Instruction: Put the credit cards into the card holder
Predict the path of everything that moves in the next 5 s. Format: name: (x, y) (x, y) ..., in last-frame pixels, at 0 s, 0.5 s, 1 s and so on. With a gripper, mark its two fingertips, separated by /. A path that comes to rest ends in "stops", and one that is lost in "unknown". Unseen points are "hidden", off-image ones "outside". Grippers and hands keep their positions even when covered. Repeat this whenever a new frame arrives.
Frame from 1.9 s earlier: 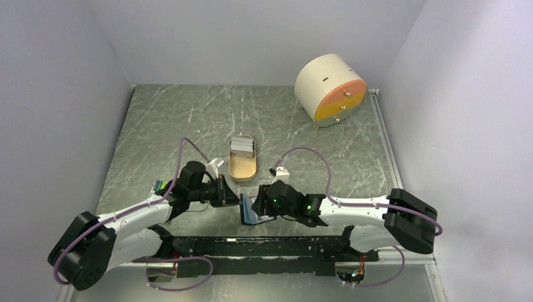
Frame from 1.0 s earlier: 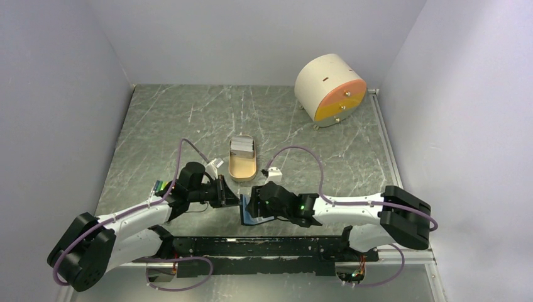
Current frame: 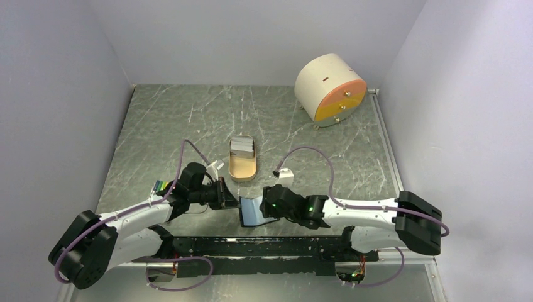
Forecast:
silver credit card: (242, 152) (242, 152) (242, 152) hidden hidden hidden hidden hidden (247, 154) (254, 187) (256, 209)
robot's left gripper: (240, 205)/(240, 205) (239, 208)/(239, 208) (236, 207)/(236, 207) (234, 207)/(234, 207) (233, 208)/(234, 208) (233, 209)/(233, 209) stops
robot's right gripper: (261, 206)/(273, 204) (267, 193)/(280, 190) (251, 155)/(263, 145) (240, 154)/(246, 139) (239, 155)/(242, 141) (240, 149)/(242, 142) (241, 145)/(241, 143) (242, 148)/(242, 148) (245, 147)/(245, 147) (259, 194)/(259, 194) (257, 206)/(257, 206)

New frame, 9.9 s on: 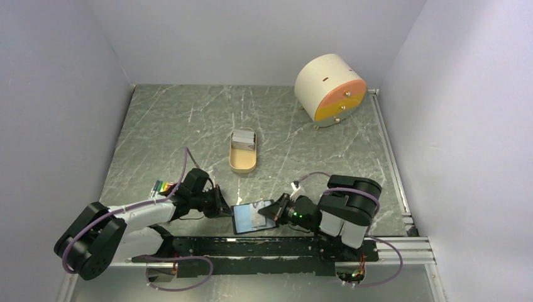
robot's right gripper: (259, 211)/(259, 211) (258, 213)/(259, 213) (255, 213)/(257, 214) (249, 209)/(254, 210) (253, 209)/(259, 209) (254, 210)/(261, 210) (250, 212)/(258, 211) (248, 215)/(255, 214) (246, 218)/(254, 216) (245, 220)/(253, 218) (242, 221)/(251, 218)

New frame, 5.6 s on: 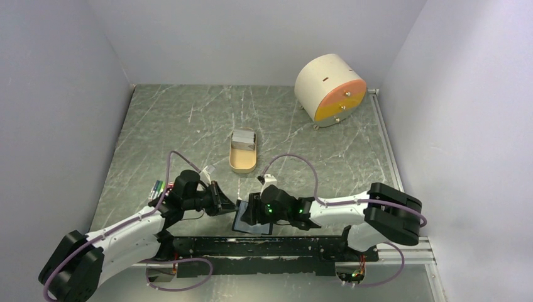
robot's right gripper: (242, 218)/(251, 215) (239, 214)/(249, 212) (242, 213)/(249, 212) (243, 214)/(251, 213) (248, 214)/(257, 213) (241, 214)/(253, 215) (239, 214)/(252, 214) (239, 213)/(252, 214) (240, 214)/(251, 214) (245, 213)/(255, 214) (254, 213)/(265, 213)

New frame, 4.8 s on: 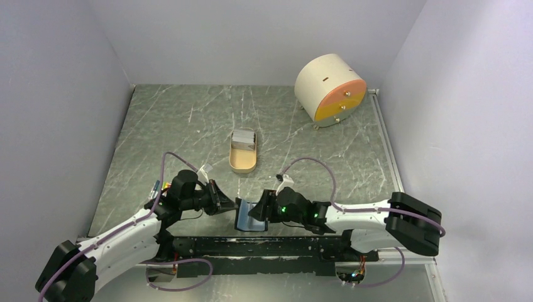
robot's right gripper: (249, 212)/(260, 213) (261, 212)/(273, 213) (264, 200)/(280, 199) (258, 177)/(281, 169) (249, 153)/(265, 137) (241, 151)/(248, 132) (243, 149)/(247, 131) (243, 145)/(245, 133) (243, 140)/(244, 135) stops

